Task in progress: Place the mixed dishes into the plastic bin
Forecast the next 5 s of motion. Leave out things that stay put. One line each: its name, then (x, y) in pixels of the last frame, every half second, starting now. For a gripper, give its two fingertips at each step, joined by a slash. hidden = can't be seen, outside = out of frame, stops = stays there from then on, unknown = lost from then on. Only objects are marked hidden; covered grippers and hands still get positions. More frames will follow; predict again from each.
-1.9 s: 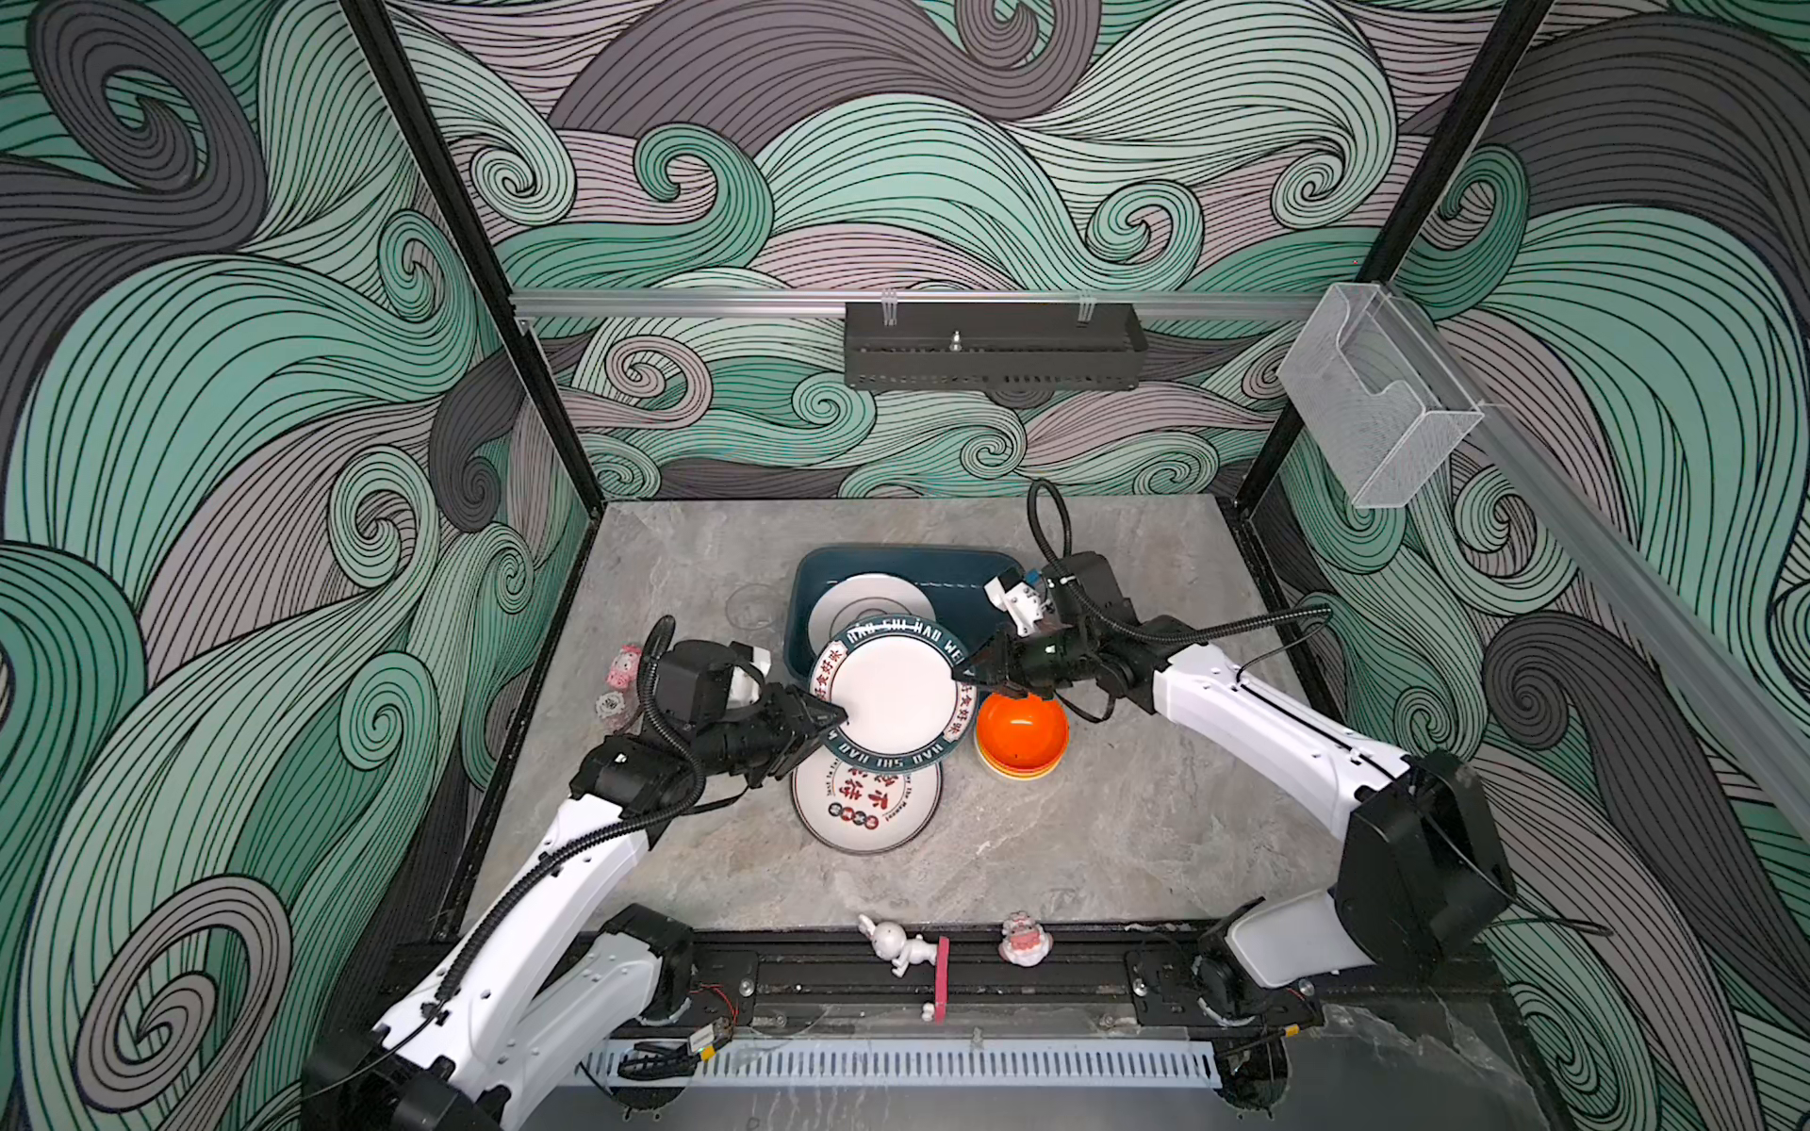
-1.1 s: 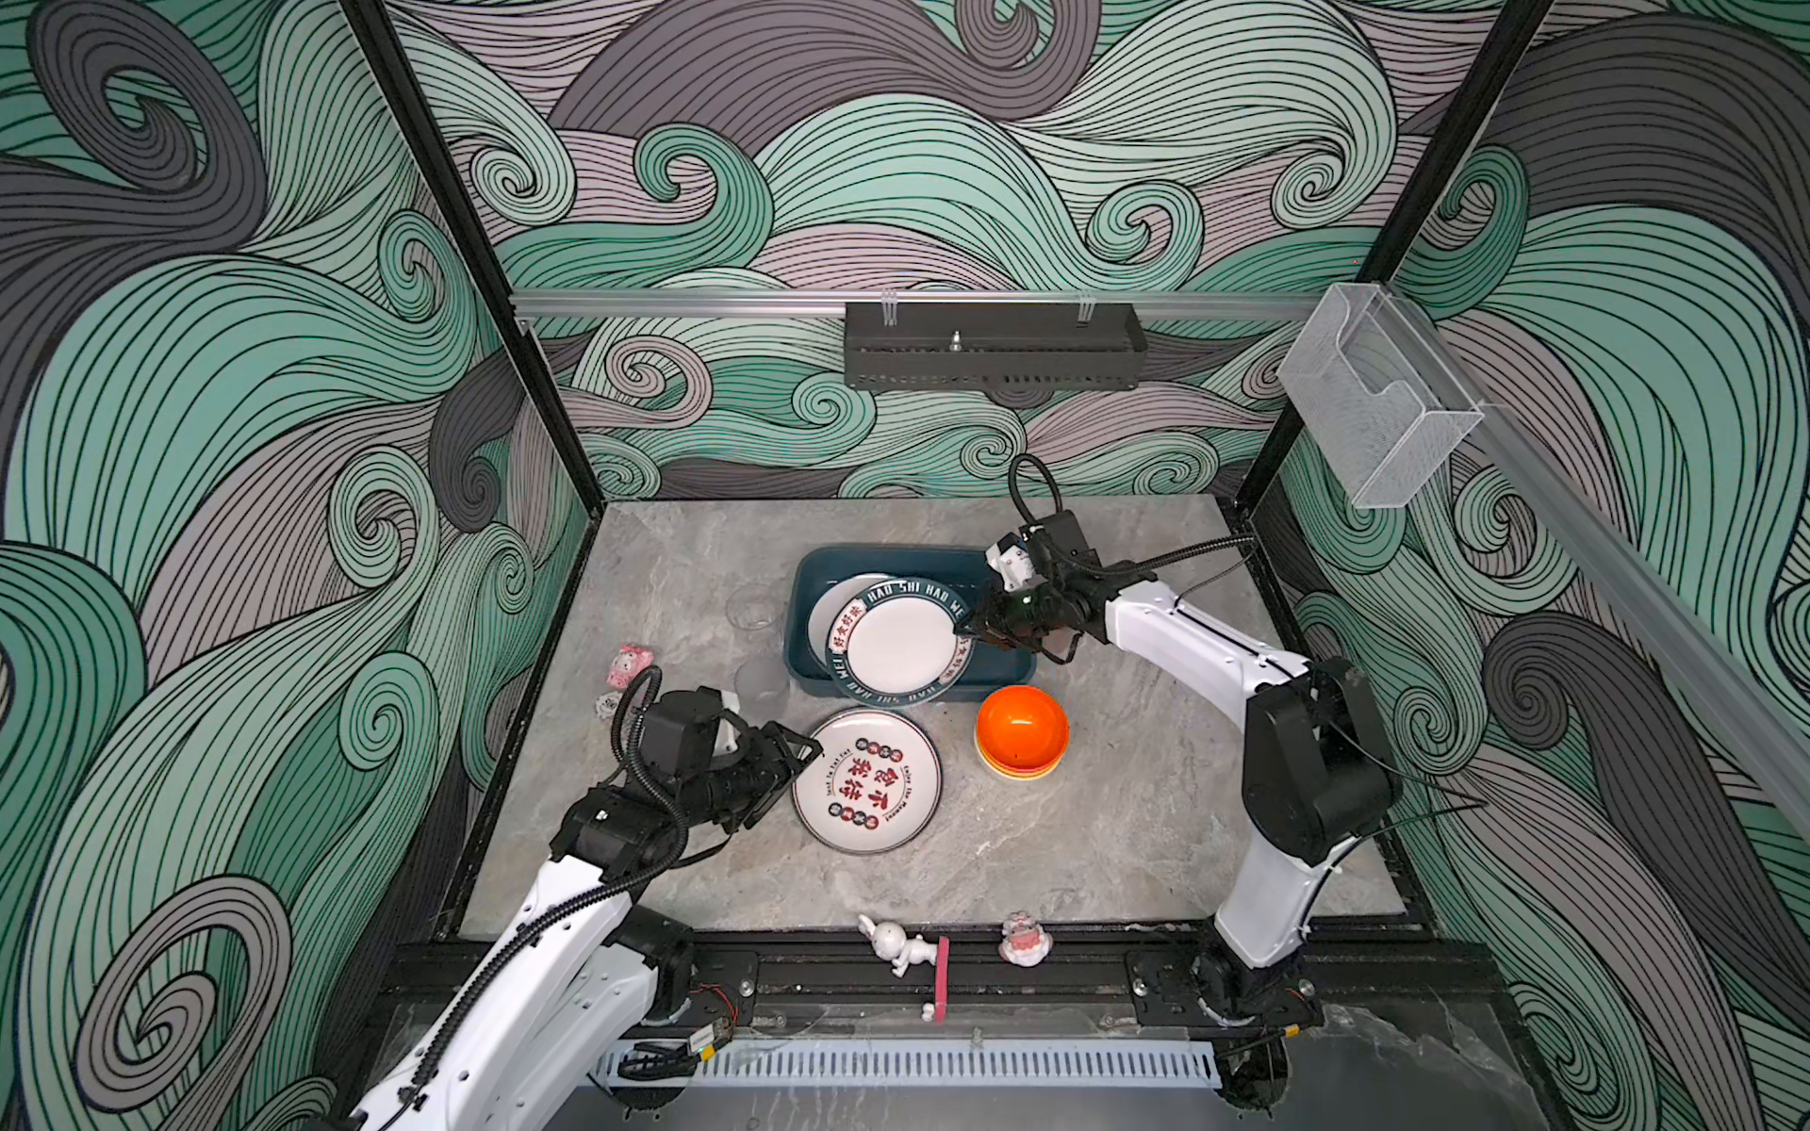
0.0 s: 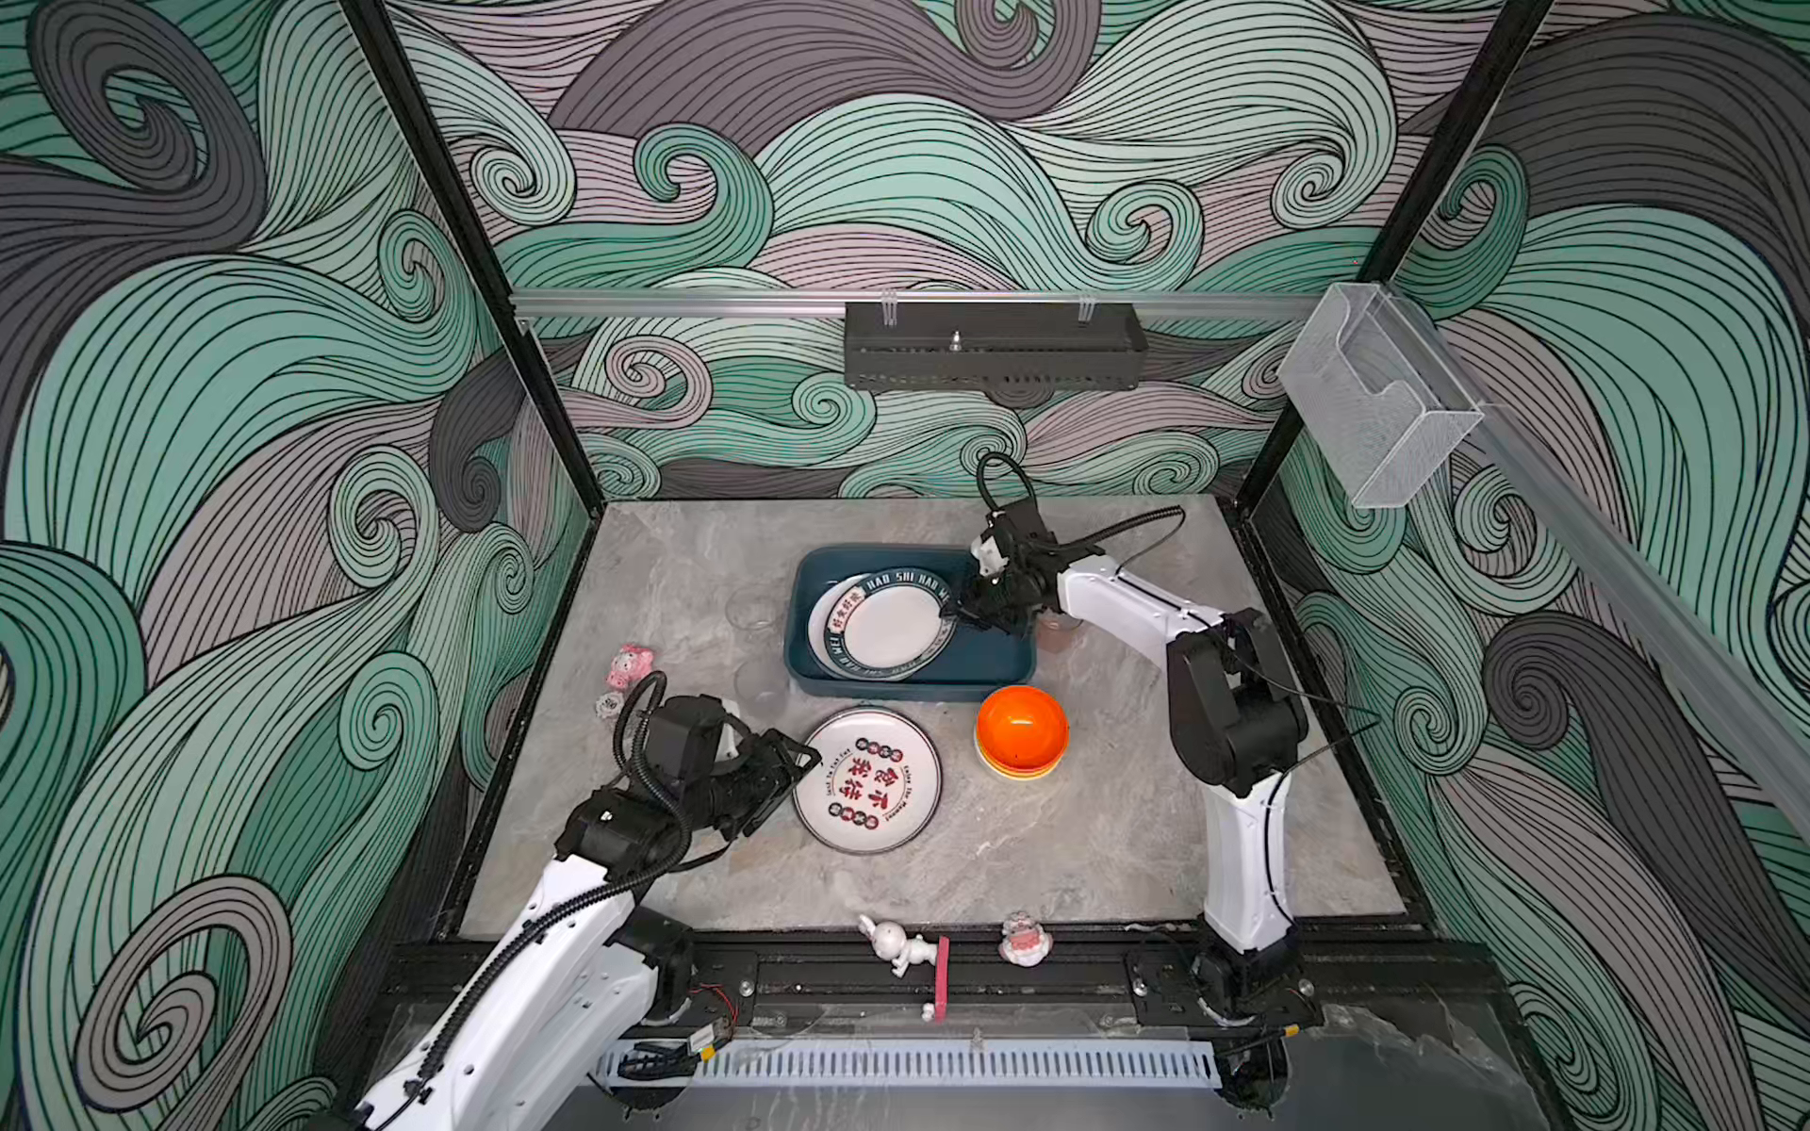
robot's left gripper: (791, 788)/(819, 757) (791, 790)/(819, 758) (791, 791)/(819, 758) (791, 791)/(819, 759) (788, 795)/(818, 762) (782, 807)/(817, 774) (782, 829)/(819, 797) (790, 826)/(818, 802) (802, 811)/(816, 798) (807, 800)/(810, 798) (796, 804)/(798, 802)
robot's right gripper: (943, 613)/(945, 614) (942, 617)/(943, 618) (936, 613)/(940, 615) (938, 616)/(944, 619) (938, 621)/(946, 624) (939, 641)/(955, 644) (933, 723)/(955, 720) (921, 743)/(943, 738) (919, 741)/(941, 736) (921, 740)/(943, 734) (929, 723)/(952, 718)

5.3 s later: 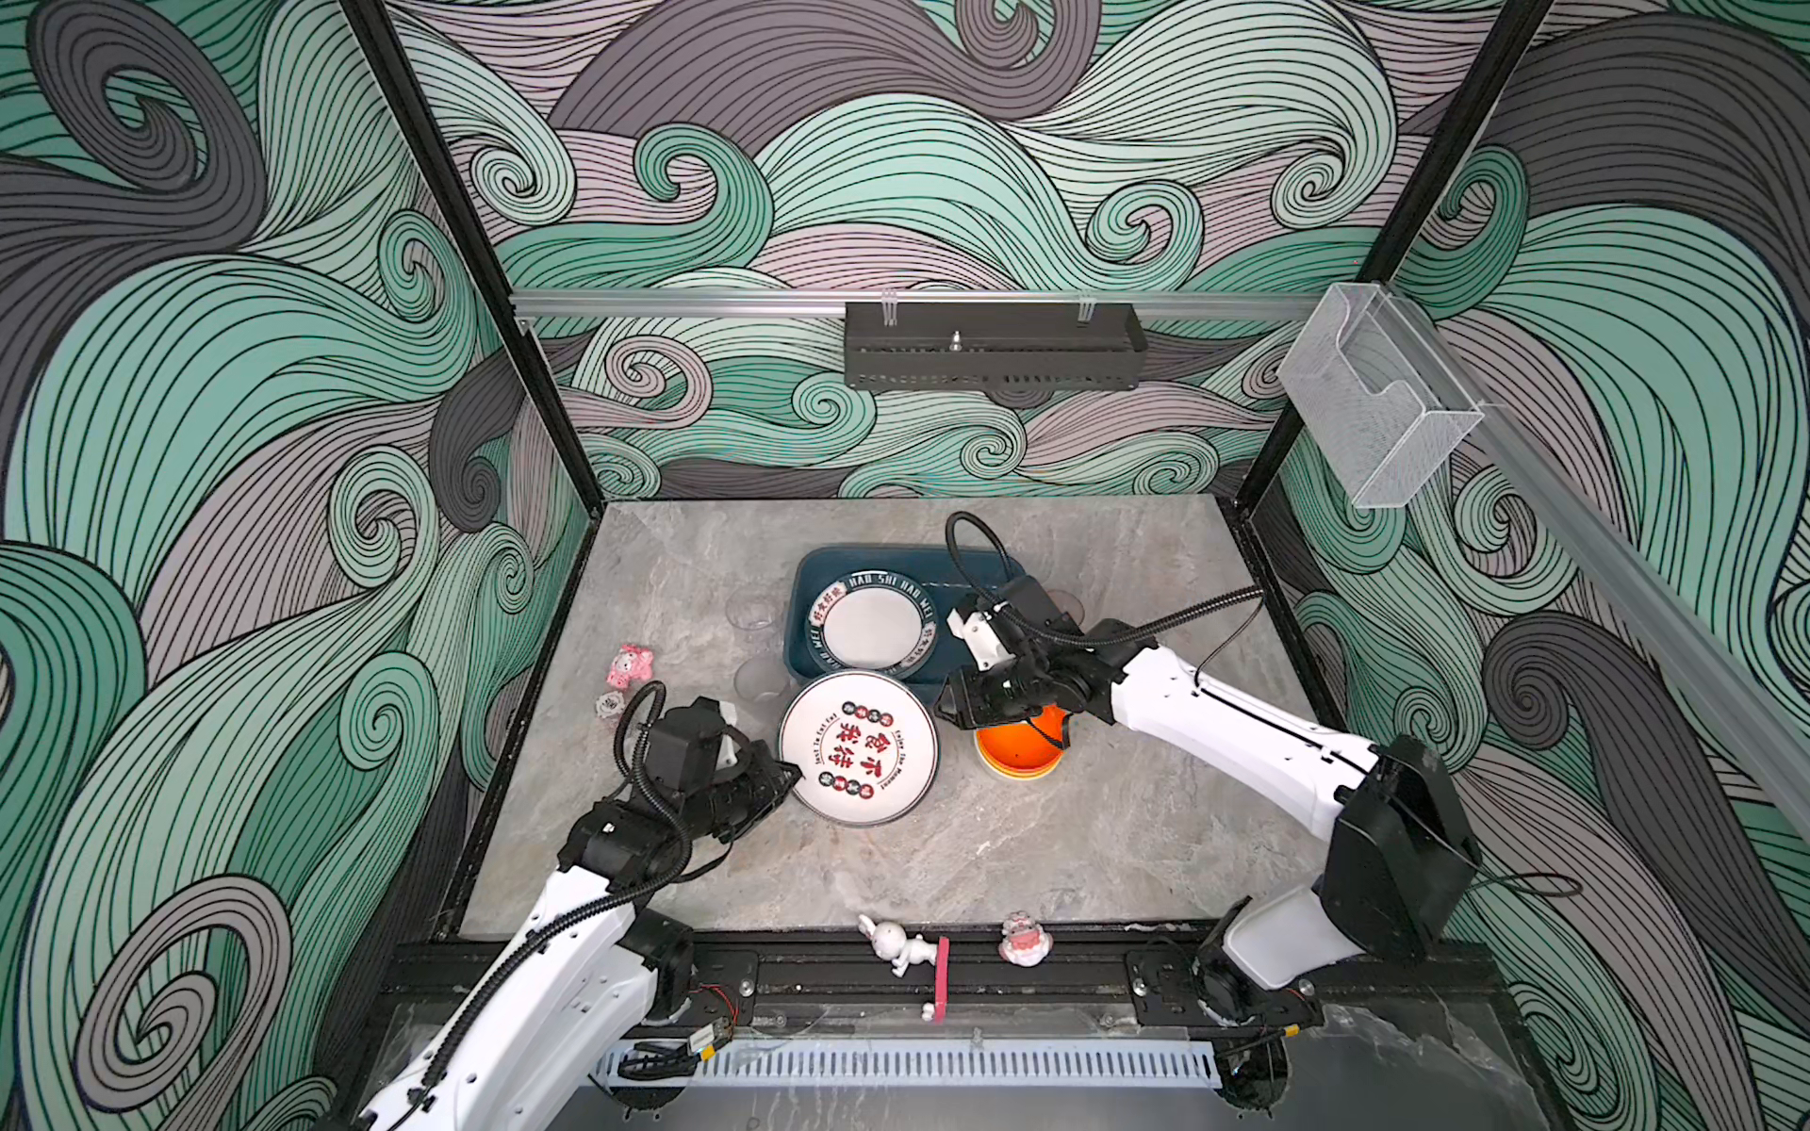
white plate with red characters: (857, 749) (874, 721) (882, 710) (897, 700) (911, 644) (900, 615) (892, 613) stops
robot's left gripper: (798, 775)/(799, 774) (811, 748)/(813, 746) (821, 738)/(822, 736) (811, 743)/(826, 725) (794, 745)/(820, 718) (788, 754)/(818, 726) (788, 766)/(818, 737) stops
robot's right gripper: (936, 711)/(962, 707) (941, 699)/(964, 701) (944, 693)/(949, 694) (951, 680)/(953, 681) (972, 628)/(974, 629) (956, 598)/(958, 599) (945, 599)/(947, 600) (935, 592)/(937, 593) (934, 601)/(936, 602) stops

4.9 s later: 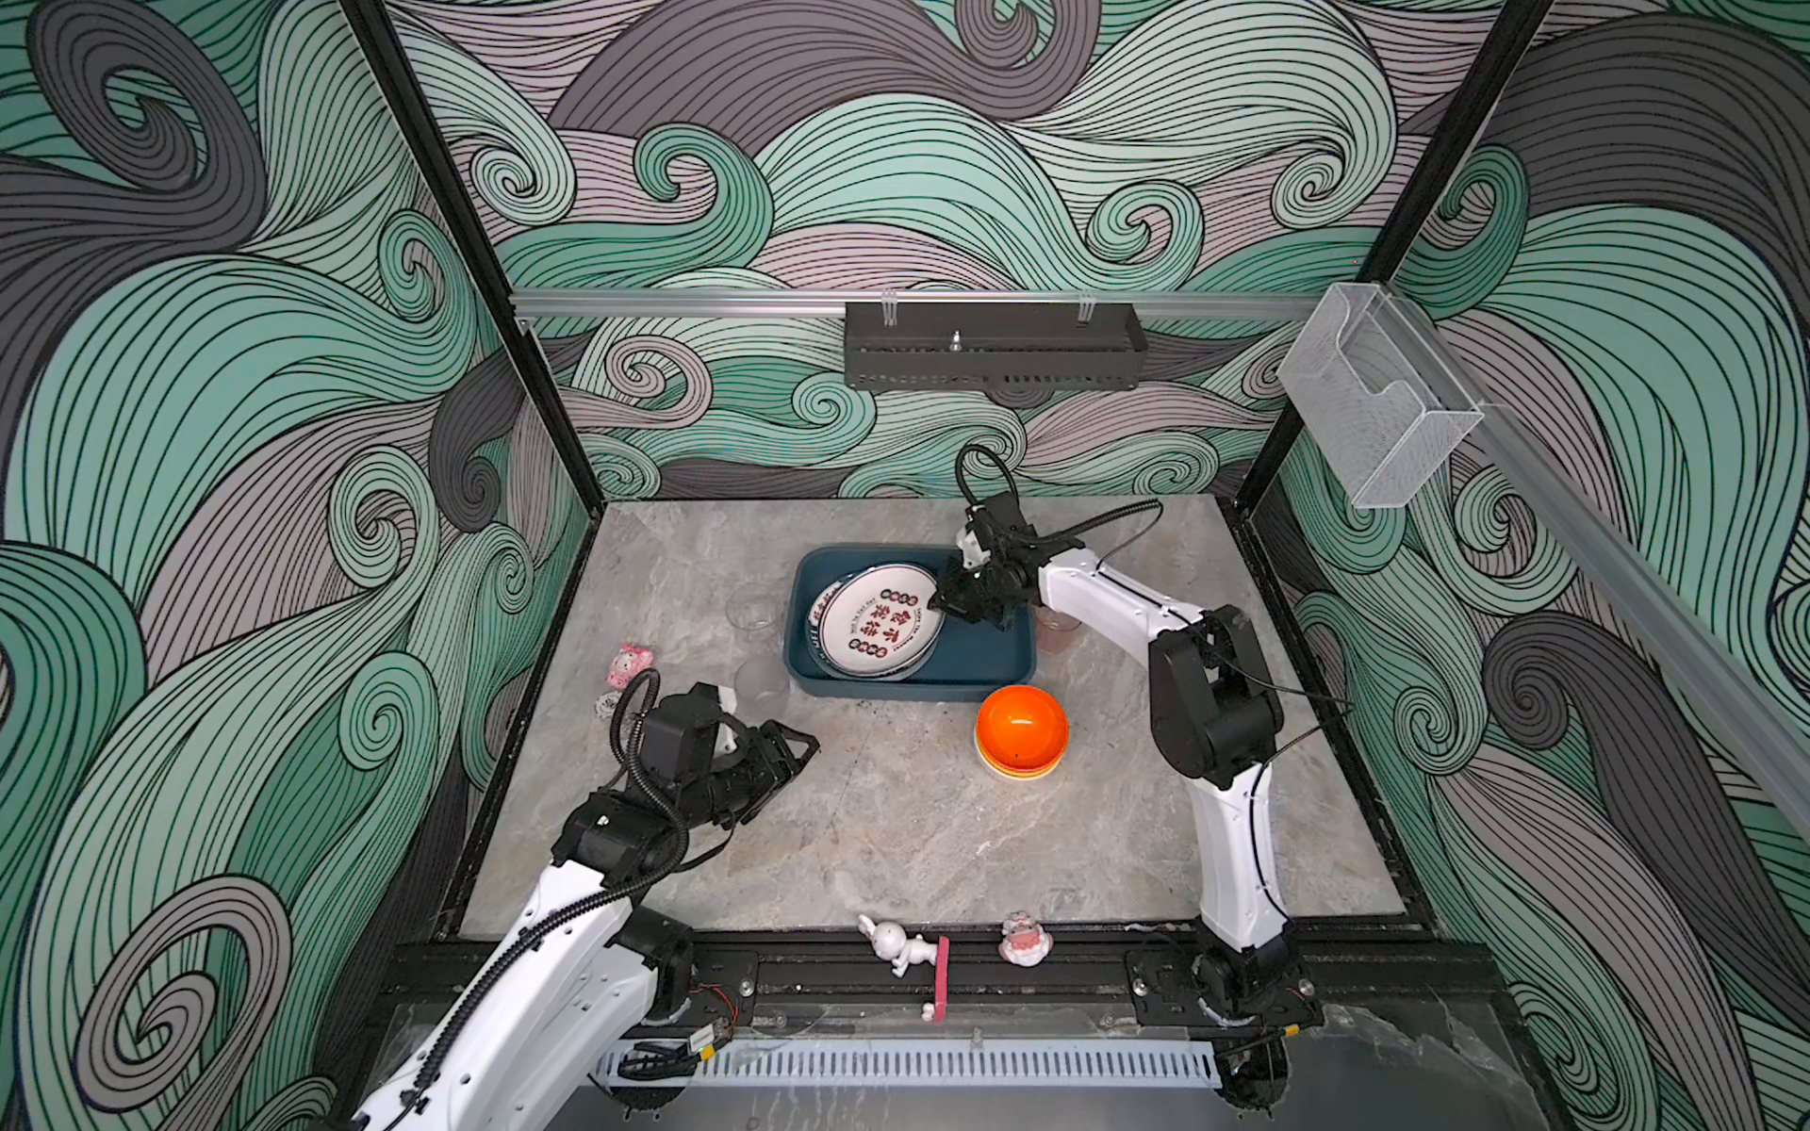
orange bowl: (1021, 729) (1021, 729) (1021, 729) (1021, 729) (1021, 729) (1021, 729) (1021, 729) (1024, 727) (1024, 713) (1003, 659) (983, 605)
robot's left gripper: (787, 773)/(817, 743) (786, 773)/(816, 743) (786, 773)/(816, 743) (793, 757)/(826, 728) (836, 758)/(872, 736) (865, 772)/(907, 758) (865, 774)/(907, 761) (864, 777)/(905, 764) (862, 773)/(903, 759) (852, 758)/(895, 745) (843, 749)/(887, 735)
robot's right gripper: (929, 605)/(936, 608) (932, 609)/(940, 612) (935, 614)/(948, 618) (970, 613)/(990, 617) (1034, 681)/(1061, 682) (1060, 720)/(1084, 721) (1062, 727)/(1074, 727) (1064, 727)/(1066, 727) (1065, 713)/(1066, 713) (1040, 647)/(1041, 647) (1018, 602)/(1019, 603)

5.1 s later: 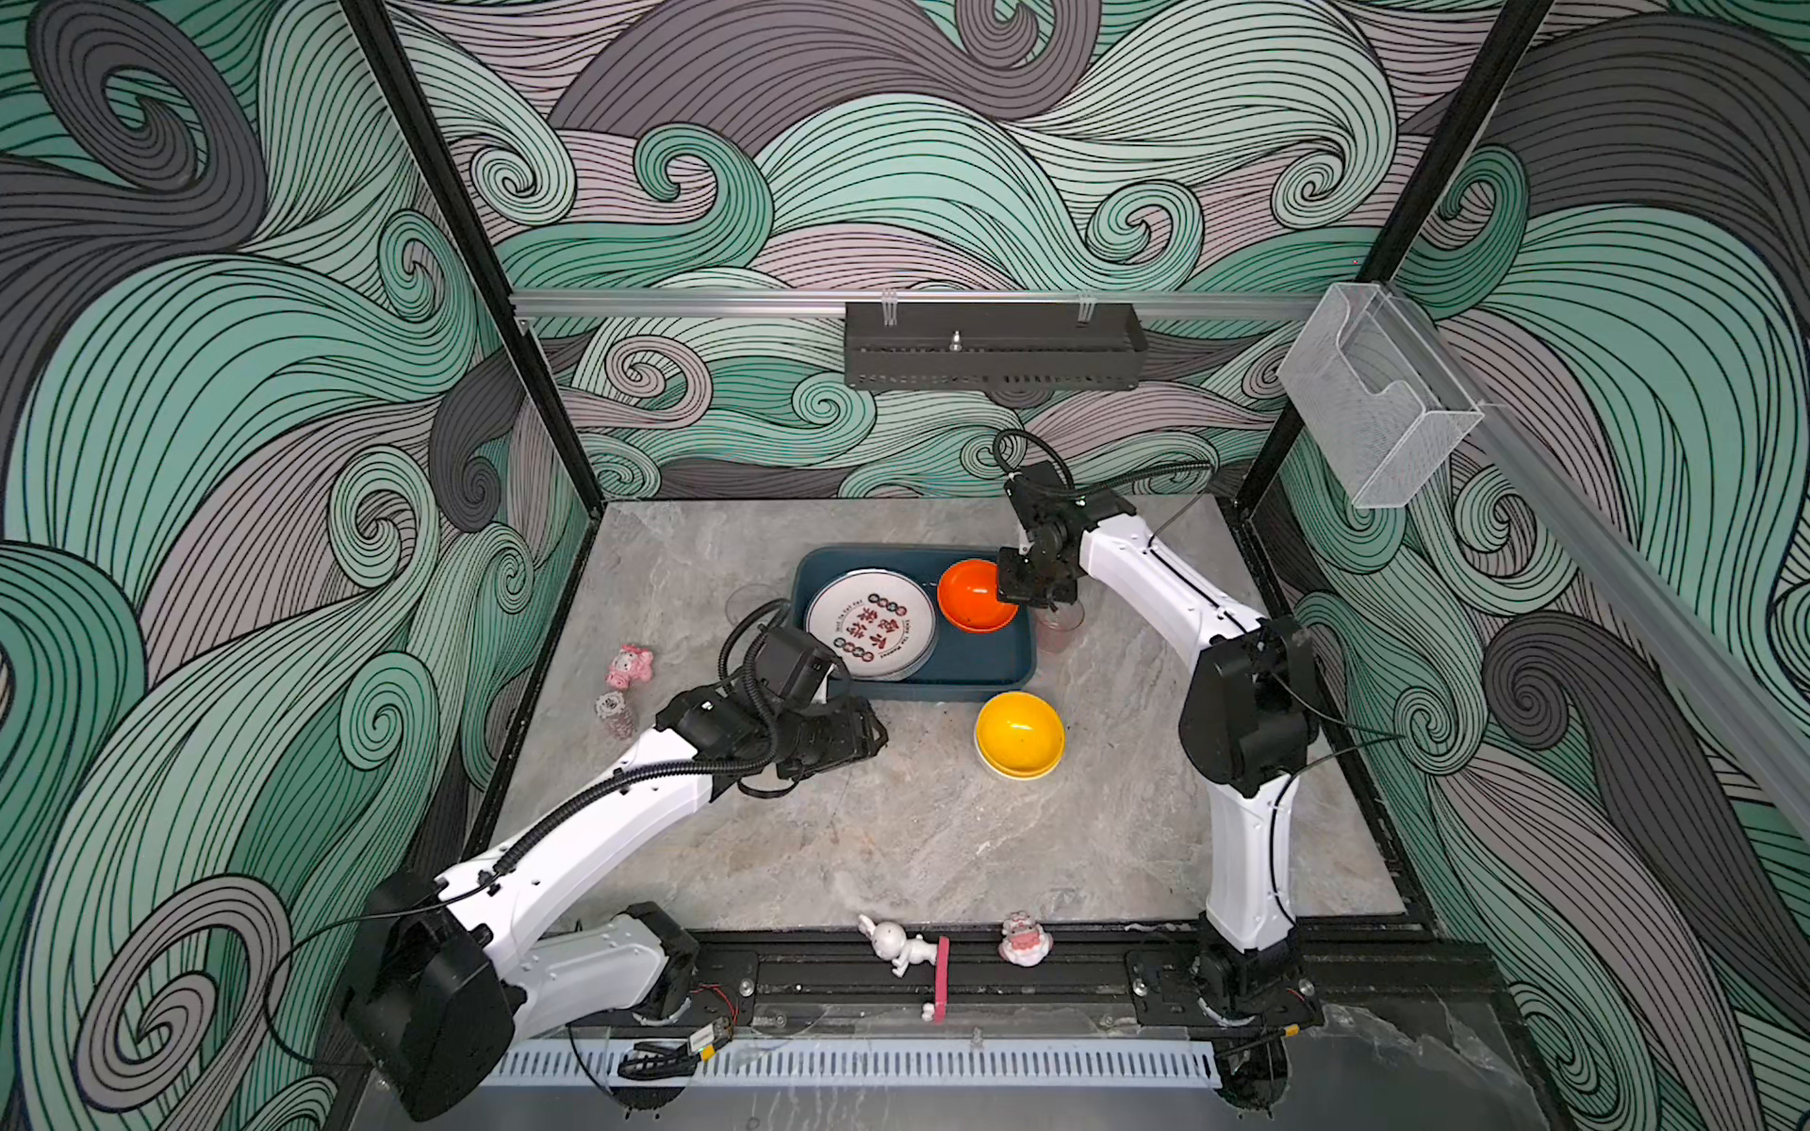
robot's left gripper: (842, 751)/(886, 736) (839, 758)/(883, 742) (840, 764)/(884, 748) (840, 767)/(884, 751) (839, 767)/(883, 752) (832, 768)/(876, 752) (838, 748)/(872, 736) (888, 726)/(915, 718) (953, 723)/(979, 721) (963, 733)/(987, 734) (970, 728)/(985, 729)
robot's right gripper: (1017, 599)/(1017, 599) (1011, 586)/(1012, 586) (1010, 589)/(1010, 589) (1009, 590)/(1010, 590) (1006, 592)/(1011, 593) (1005, 585)/(1020, 587) (1028, 606)/(1046, 608) (1071, 723)/(1093, 725) (1076, 764)/(1101, 769) stops

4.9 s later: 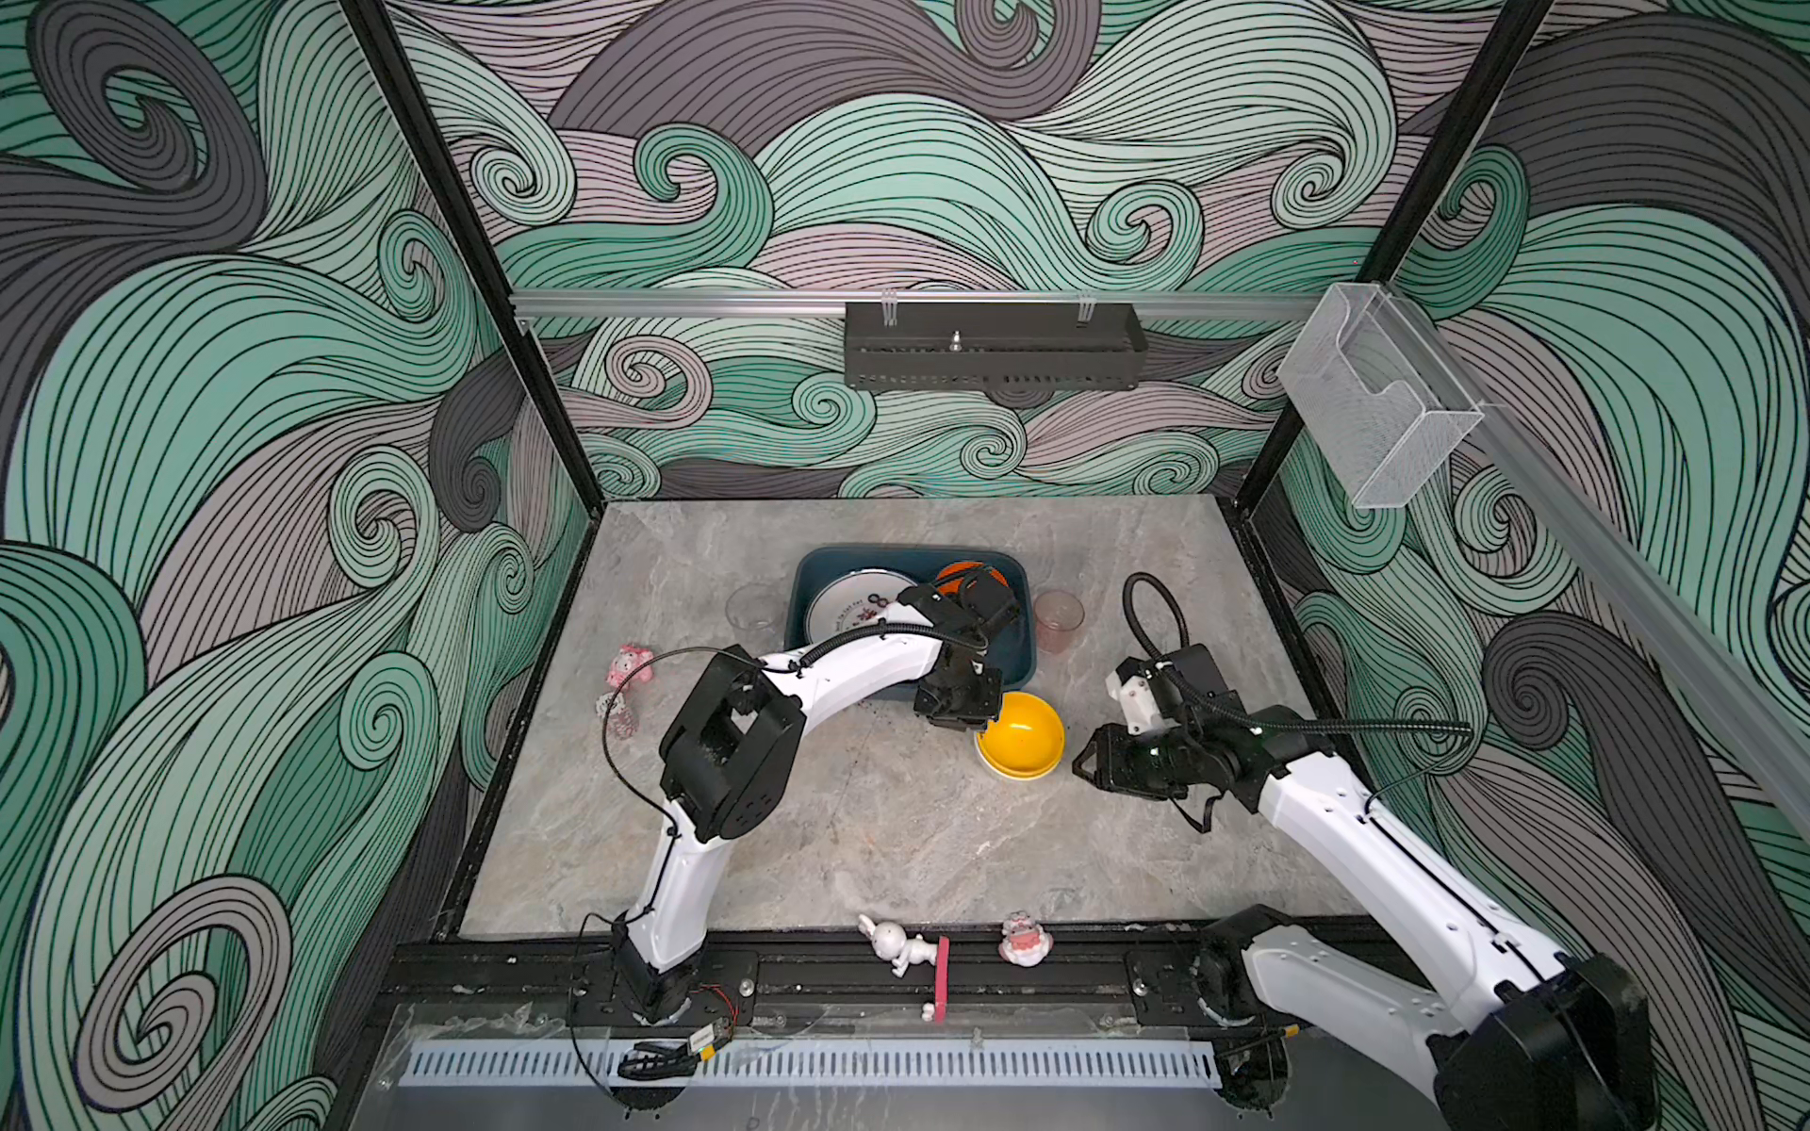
yellow bowl: (1018, 735) (1021, 729) (1021, 726) (1021, 715) (1009, 717) (1002, 713) (1003, 700) (994, 664) (979, 616) (971, 584) (971, 571)
robot's left gripper: (968, 729)/(984, 730) (979, 728)/(982, 728) (977, 729)/(979, 729) (980, 714)/(982, 714) (965, 711)/(967, 712) (958, 707)/(960, 708) (955, 695)/(966, 696) (902, 695)/(929, 696) (831, 726)/(870, 723) (819, 745)/(856, 737) (820, 748)/(857, 739)
robot's right gripper: (1074, 768)/(1100, 773) (1074, 767)/(1100, 772) (1075, 766)/(1100, 772) (1071, 761)/(1097, 768) (1055, 721)/(1080, 729) (1027, 714)/(1040, 718) (1035, 711)/(1040, 712) (1029, 676)/(1032, 676) (1008, 618)/(1011, 618) (1005, 591)/(1008, 591) (1003, 578)/(1005, 579)

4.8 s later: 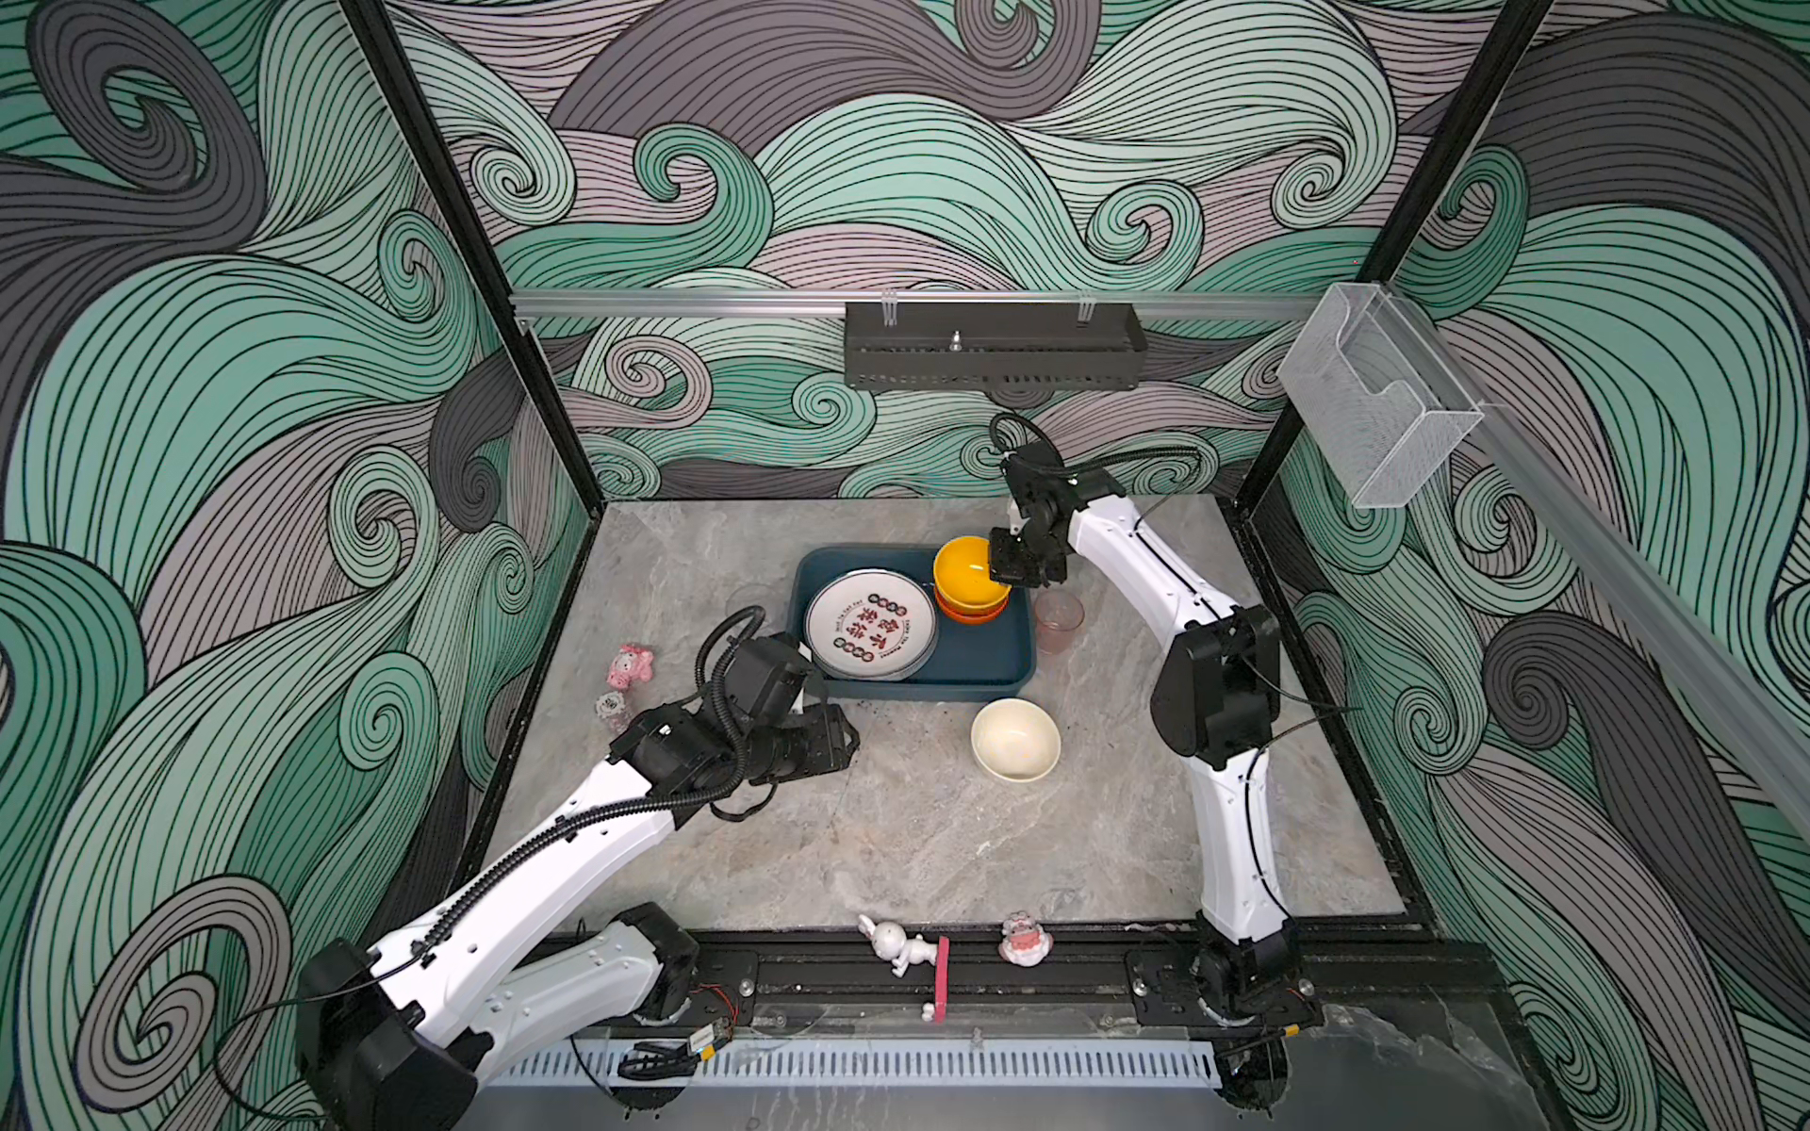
robot's left gripper: (819, 746)/(857, 737) (822, 748)/(859, 738) (824, 751)/(860, 741) (824, 753)/(861, 742) (823, 754)/(859, 743) (822, 752)/(859, 741) (830, 738)/(871, 727) (865, 739)/(905, 729) (902, 746)/(941, 738) stops
robot's right gripper: (1005, 580)/(1008, 580) (1000, 575)/(1003, 576) (1000, 583)/(1003, 584) (1000, 586)/(1003, 587) (997, 586)/(1008, 587) (1003, 565)/(1023, 567) (1023, 612)/(1046, 614) (1058, 707)/(1088, 711) (1048, 741)/(1078, 748) (1041, 743)/(1065, 750) (1043, 748)/(1060, 753)

